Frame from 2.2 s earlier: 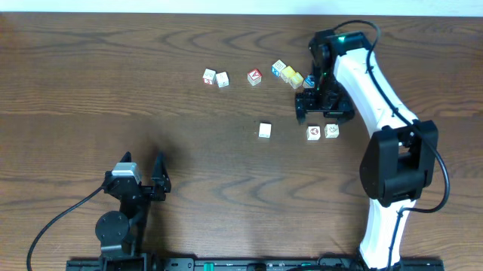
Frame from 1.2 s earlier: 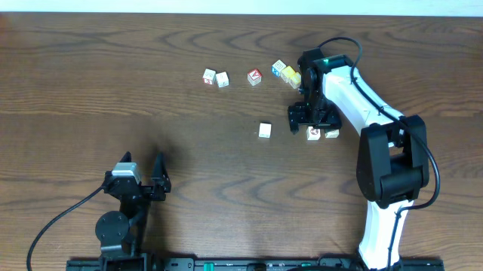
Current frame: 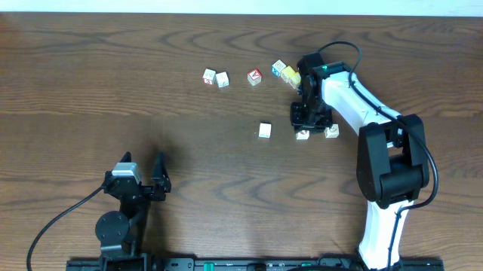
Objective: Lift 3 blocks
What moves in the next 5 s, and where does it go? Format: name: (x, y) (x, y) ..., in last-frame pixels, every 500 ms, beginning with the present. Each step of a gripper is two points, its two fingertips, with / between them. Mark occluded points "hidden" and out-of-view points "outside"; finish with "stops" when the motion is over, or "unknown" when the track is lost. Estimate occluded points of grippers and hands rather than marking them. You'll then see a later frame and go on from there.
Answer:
white block with ball picture: (303, 133) (289, 131) (280, 131) stops
white block with faint drawing: (331, 131) (331, 131) (331, 131) (331, 131) (331, 131) (331, 131) (329, 131) (324, 131) (318, 131) (308, 131) (304, 131)
robot's right gripper: (296, 131)/(306, 132) (283, 128)/(293, 129) (275, 128)/(285, 130) (275, 131)/(287, 132) (275, 129)/(296, 132) (310, 123)/(342, 125) (318, 131)/(348, 131) (324, 134)/(338, 135) (316, 134)/(327, 135) (299, 135)/(311, 136) (297, 135)/(310, 136)

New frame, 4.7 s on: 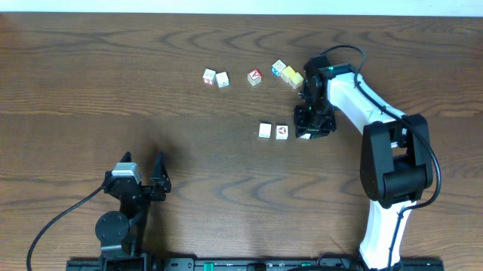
robot's left gripper: (131, 154)/(160, 153) (131, 154)/(160, 153) (131, 154)/(160, 153) (131, 154)/(160, 153) (131, 154)/(160, 153) (131, 154)/(160, 153) (131, 154)/(160, 153) (131, 154)/(160, 153) (131, 154)/(161, 153) (131, 154)/(160, 153) (142, 151)/(171, 155)
robot's right gripper: (297, 136)/(309, 137) (297, 132)/(312, 134) (299, 130)/(310, 131) (300, 132)/(310, 133) (298, 132)/(308, 133) (296, 132)/(311, 133) (295, 116)/(319, 118) (337, 89)/(371, 100) (367, 90)/(402, 105) stops

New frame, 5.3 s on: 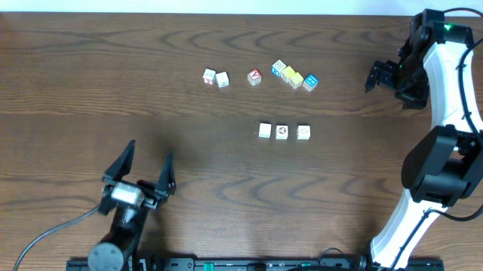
robot's left gripper: (134, 141)/(168, 152) (126, 141)/(164, 153) (132, 114)/(165, 122) (159, 100)/(187, 114) (133, 105)/(164, 108) (135, 115)/(165, 114) (139, 114)/(167, 111) (153, 118)/(178, 114) (155, 117)/(180, 111) (175, 117)/(199, 114) (174, 115)/(199, 112)

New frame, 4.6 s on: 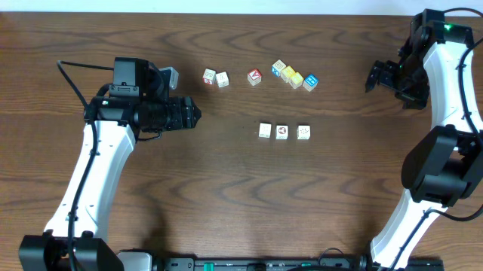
robot's left gripper: (175, 116)/(199, 113) (174, 115)/(199, 112) (174, 115)/(199, 112) (174, 115)/(199, 112) (174, 115)/(199, 112) (177, 115)/(201, 113) (188, 118)/(206, 117) (216, 124)/(222, 123) (240, 125)/(245, 124) (252, 126)/(257, 126) (253, 129)/(258, 129)

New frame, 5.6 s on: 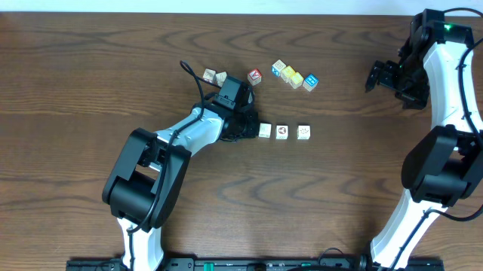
plain white block: (265, 130) (266, 131) (266, 131) (268, 131) (270, 131) (271, 131) (273, 132) (274, 132) (276, 132) stops
white block with ball picture: (281, 132) (281, 132) (281, 132) (281, 132) (281, 132) (282, 132) (283, 132) (285, 132) (287, 132) (290, 132) (291, 132)
robot's left gripper: (254, 130)/(258, 129) (255, 131)/(260, 130) (255, 131)/(260, 130) (255, 130)/(260, 130) (259, 132)/(263, 131) (259, 131)/(263, 131) (259, 131)/(263, 131) (262, 132)/(267, 132) (266, 134)/(270, 135) (270, 136)/(274, 136) (265, 137)/(269, 137)

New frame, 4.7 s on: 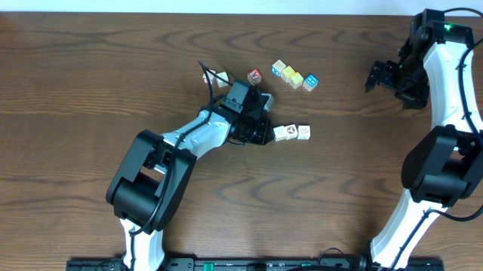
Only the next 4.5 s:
robot's left gripper: (270, 136)/(274, 136) (245, 133)/(248, 133) (203, 119)/(213, 116) (192, 120)/(213, 113) stops
robot's right gripper: (368, 90)/(402, 105) (368, 90)/(402, 105) (368, 90)/(402, 105) (367, 87)/(401, 103) (349, 76)/(376, 98) (312, 75)/(342, 90) (287, 97)/(314, 101) (308, 113)/(311, 114) (323, 130)/(323, 130) (313, 134)/(313, 134)

